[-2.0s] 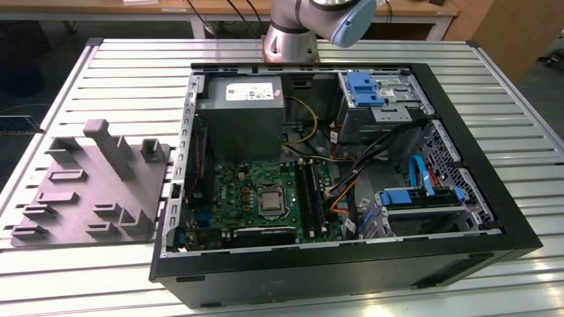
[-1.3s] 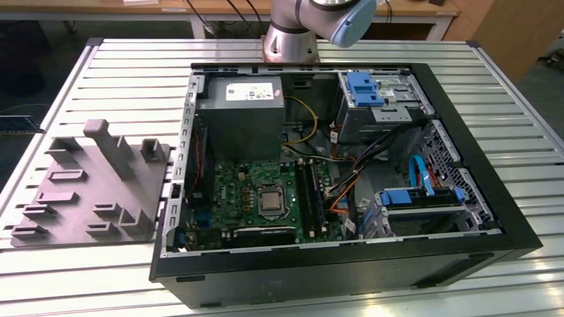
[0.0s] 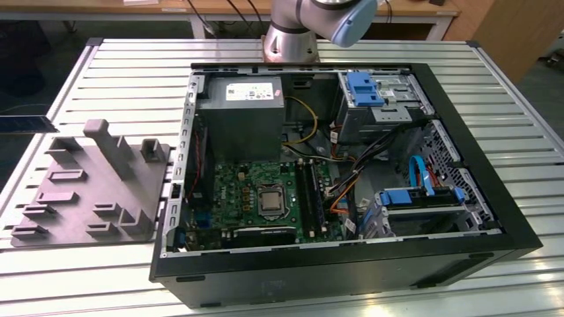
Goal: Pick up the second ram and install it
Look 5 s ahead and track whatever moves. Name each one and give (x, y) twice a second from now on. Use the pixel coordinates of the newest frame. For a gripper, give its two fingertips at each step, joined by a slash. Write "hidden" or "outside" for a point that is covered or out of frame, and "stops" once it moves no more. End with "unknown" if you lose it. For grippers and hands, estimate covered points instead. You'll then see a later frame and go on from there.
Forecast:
blue RAM stick: (26, 124) (30, 124) (36, 124) (41, 124) (49, 124) (56, 124) (62, 124) (73, 124) (87, 123) (101, 123) (115, 122)
gripper: outside outside (3, 133)/(2, 135) (15, 133)/(14, 134) (29, 132)/(29, 134) (43, 132)/(42, 134) (57, 132)/(57, 133) (72, 131)/(72, 133) (86, 131)/(85, 132) (97, 131)/(97, 132) (112, 130)/(112, 131)

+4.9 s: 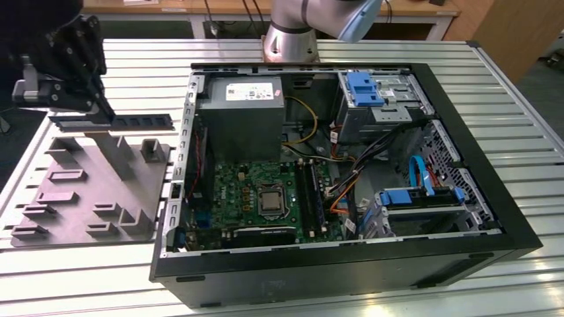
blue RAM stick: (112, 122) (127, 122) (142, 122) (157, 122) (172, 122) (185, 121) (197, 121) (210, 121) (222, 121) (235, 120) (247, 120)
gripper: (109, 130)/(109, 132) (127, 129)/(127, 131) (144, 129)/(143, 130) (158, 128)/(158, 130) (170, 128)/(169, 129) (179, 128)/(179, 129) (190, 127)/(190, 129) (204, 127)/(204, 128) (218, 127)/(218, 128) (231, 126)/(231, 128) (244, 126)/(244, 127)

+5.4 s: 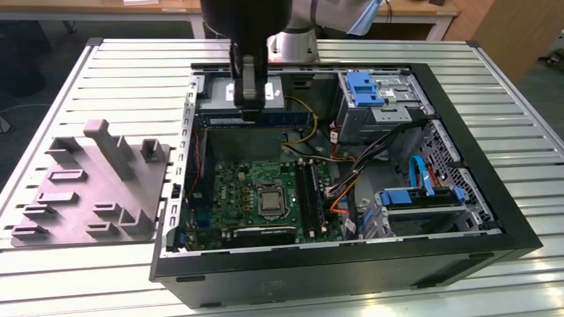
blue RAM stick: (257, 120) (262, 120) (265, 120) (265, 122) (265, 125) (265, 129) (266, 132) (269, 135) (272, 137) (275, 140) (277, 143)
gripper: (253, 126)/(253, 127) (261, 126)/(261, 127) (261, 126)/(261, 127) (262, 127)/(262, 128) (262, 130)/(262, 131) (262, 134)/(262, 135) (264, 137)/(264, 138) (266, 140)/(266, 141) (270, 142)/(270, 144) (274, 145)/(274, 146) (275, 147)/(275, 148)

